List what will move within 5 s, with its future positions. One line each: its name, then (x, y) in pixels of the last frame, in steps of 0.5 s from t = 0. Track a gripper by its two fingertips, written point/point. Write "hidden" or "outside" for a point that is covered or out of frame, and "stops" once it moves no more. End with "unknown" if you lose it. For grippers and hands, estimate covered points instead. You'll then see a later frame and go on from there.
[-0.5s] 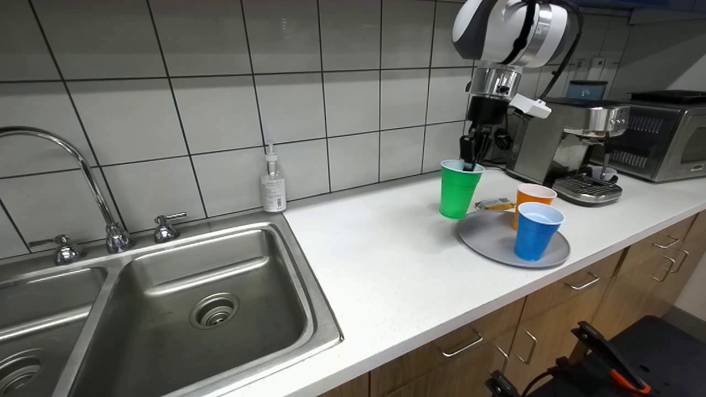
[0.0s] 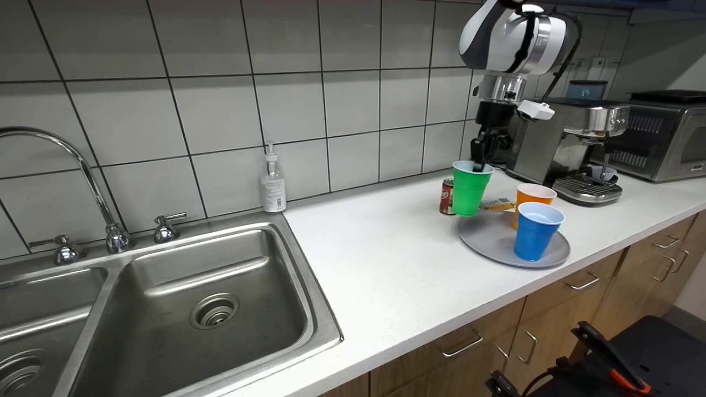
green plastic cup: (470, 187) (478, 190) (484, 193) (486, 196) (486, 199) (485, 201) stops
gripper: (477, 178)/(477, 178) (484, 181)/(484, 181) (490, 184)/(490, 184) (491, 186)/(491, 187) (491, 188)/(491, 189) (488, 193)/(488, 193) (488, 194)/(487, 196) (491, 189)/(487, 196) (493, 176)/(487, 184) (497, 162)/(486, 169) (505, 157)/(489, 163)

